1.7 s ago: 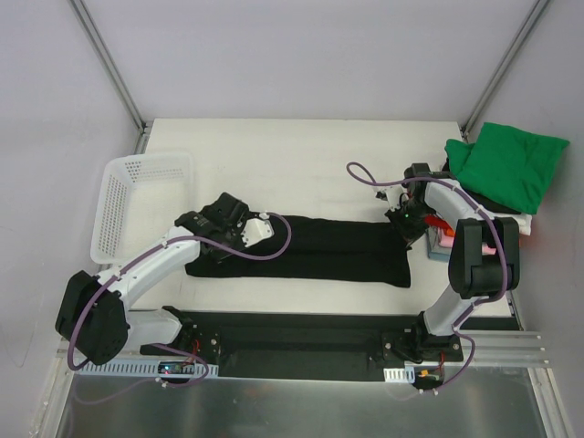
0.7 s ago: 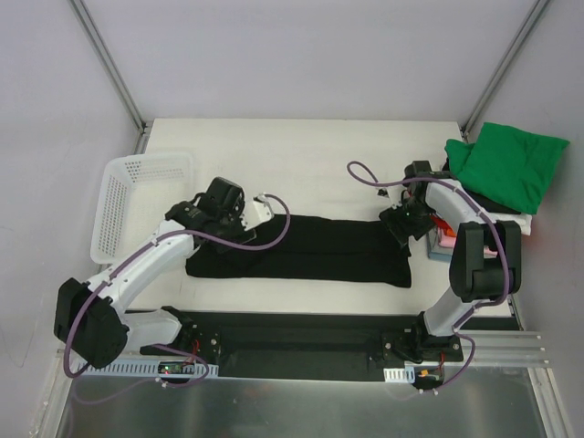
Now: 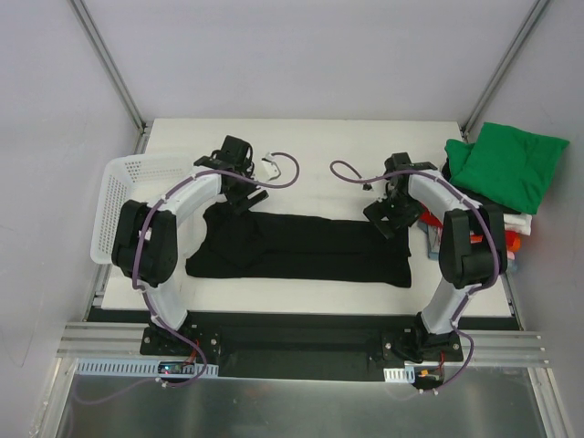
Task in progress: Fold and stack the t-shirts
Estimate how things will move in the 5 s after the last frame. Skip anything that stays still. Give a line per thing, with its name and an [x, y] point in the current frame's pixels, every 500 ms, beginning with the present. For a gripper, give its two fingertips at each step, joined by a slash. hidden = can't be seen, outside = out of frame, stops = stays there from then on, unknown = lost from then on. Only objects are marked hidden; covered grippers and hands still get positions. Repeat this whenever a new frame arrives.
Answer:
robot's left gripper: [235, 189]/[246, 209] [234, 194]/[243, 211] [237, 214]/[237, 214] [234, 215]/[234, 216] [231, 217]/[231, 217] [222, 215]/[223, 216] [214, 214]/[214, 215] [210, 204]/[216, 217] [212, 187]/[226, 211] [226, 198]/[240, 222] [227, 212]/[241, 235]

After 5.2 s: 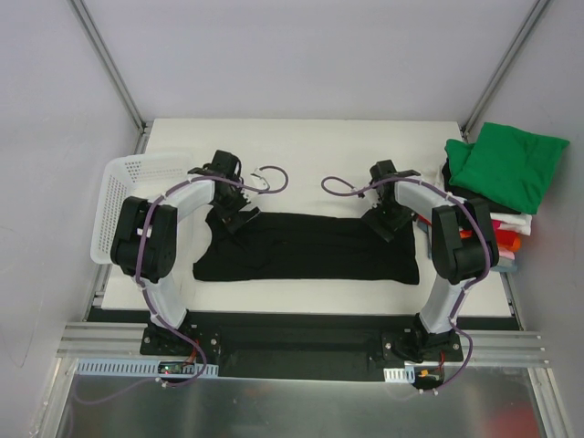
robot's left gripper: [227, 207]/[242, 230] [224, 186]/[240, 211] [230, 201]/[245, 229] [226, 217]/[240, 245] [220, 214]/[234, 240] [224, 213]/[237, 240] [224, 209]/[238, 237] [223, 205]/[236, 233] [225, 211]/[236, 239] stops
robot's right gripper: [392, 241]/[412, 220] [391, 239]/[410, 218] [387, 241]/[407, 220] [384, 246]/[403, 224] [384, 246]/[403, 223] [385, 247]/[403, 224] [385, 249]/[403, 226] [385, 250]/[403, 227] stops

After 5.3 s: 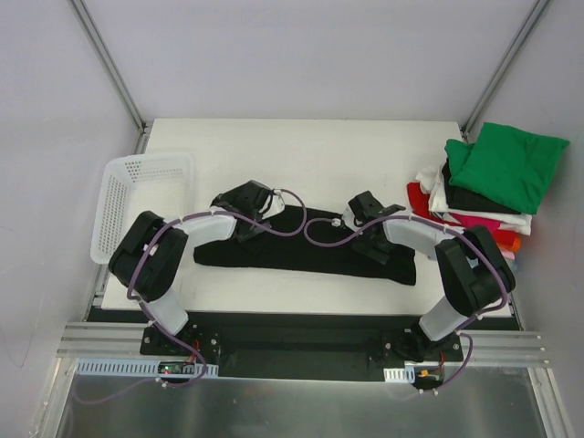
black t-shirt: [306, 240] [306, 232] [309, 225] [309, 220] [304, 217] [301, 214] stops
robot's left gripper: [226, 200]/[239, 227] [227, 179]/[241, 205] [240, 157]/[253, 182] [253, 141]/[266, 166] [261, 136]/[273, 160] [276, 131]/[287, 155] [288, 127]/[298, 152] [290, 125]/[300, 149] [271, 95]/[287, 122] [238, 166]/[251, 194] [219, 184]/[235, 210]
robot's right gripper: [386, 255]/[399, 228] [376, 260]/[386, 232] [365, 260]/[371, 231] [348, 260]/[349, 231] [325, 264]/[323, 235] [304, 270]/[300, 241] [293, 269]/[288, 240] [288, 267]/[282, 238] [287, 253]/[284, 223] [319, 266]/[321, 232] [336, 281]/[337, 247]

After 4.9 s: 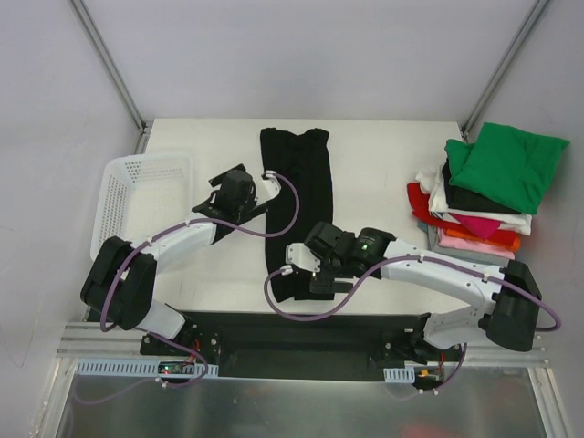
black t-shirt: [299, 214] [299, 214] [299, 214] [299, 214] [299, 214] [299, 213] [299, 212] [299, 214] [298, 220] [298, 225] [297, 216]
robot's left gripper: [222, 178]/[239, 205] [218, 186]/[235, 212] [214, 189]/[231, 214] [207, 183]/[226, 207] [209, 184]/[227, 208] [208, 183]/[227, 207] [207, 184]/[226, 207] [207, 185]/[226, 208] [207, 185]/[226, 209] [207, 188]/[227, 211] [210, 190]/[231, 212]
robot's right gripper: [338, 281]/[338, 247] [333, 287]/[333, 254] [323, 296]/[320, 263] [320, 303]/[316, 271] [320, 301]/[316, 271] [319, 299]/[315, 269] [319, 289]/[317, 269] [316, 278]/[316, 278] [311, 296]/[311, 295] [310, 299]/[310, 299] [297, 254]/[297, 254]

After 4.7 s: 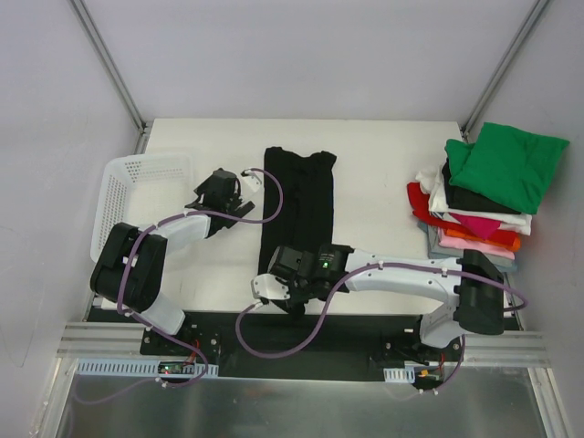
black t-shirt: [297, 228] [297, 206] [297, 204] [296, 208] [296, 215] [296, 219] [296, 216] [296, 211] [296, 209] [297, 208] [297, 205]
robot's left gripper: [208, 188]/[228, 211] [211, 192]/[231, 214] [210, 190]/[230, 213] [212, 187]/[231, 210] [216, 187]/[233, 211] [221, 187]/[237, 212] [221, 187]/[237, 212] [209, 186]/[227, 209] [202, 182]/[221, 205] stops
robot's right gripper: [307, 286]/[306, 285] [299, 227]/[299, 227] [300, 221]/[300, 220] [305, 238]/[305, 238] [302, 257]/[302, 257] [298, 269]/[298, 268] [300, 260]/[300, 260] [299, 244]/[299, 244] [308, 227]/[308, 226] [309, 216]/[309, 216] [309, 210]/[309, 209]

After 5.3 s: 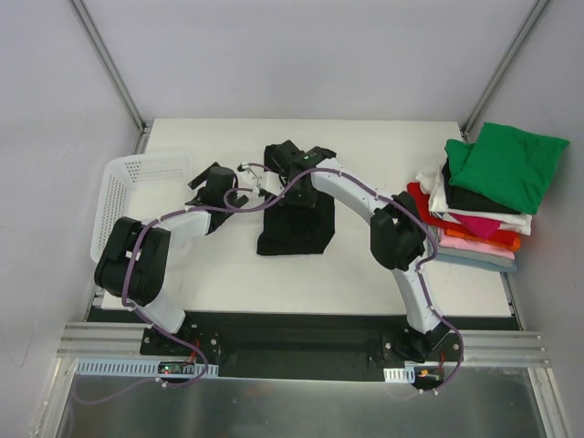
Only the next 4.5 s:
robot's left gripper: [200, 181]/[220, 203] [194, 168]/[215, 189] [182, 151]/[207, 170] [183, 155]/[207, 173] [183, 157]/[207, 175] [181, 156]/[205, 175] stops
robot's right gripper: [309, 206]/[309, 204] [307, 204]/[314, 176] [325, 222]/[333, 192] [313, 238]/[317, 210] [302, 238]/[305, 211] [301, 241]/[304, 218] [301, 230]/[301, 230] [293, 212]/[293, 212] [290, 200]/[290, 200] [283, 188]/[283, 188]

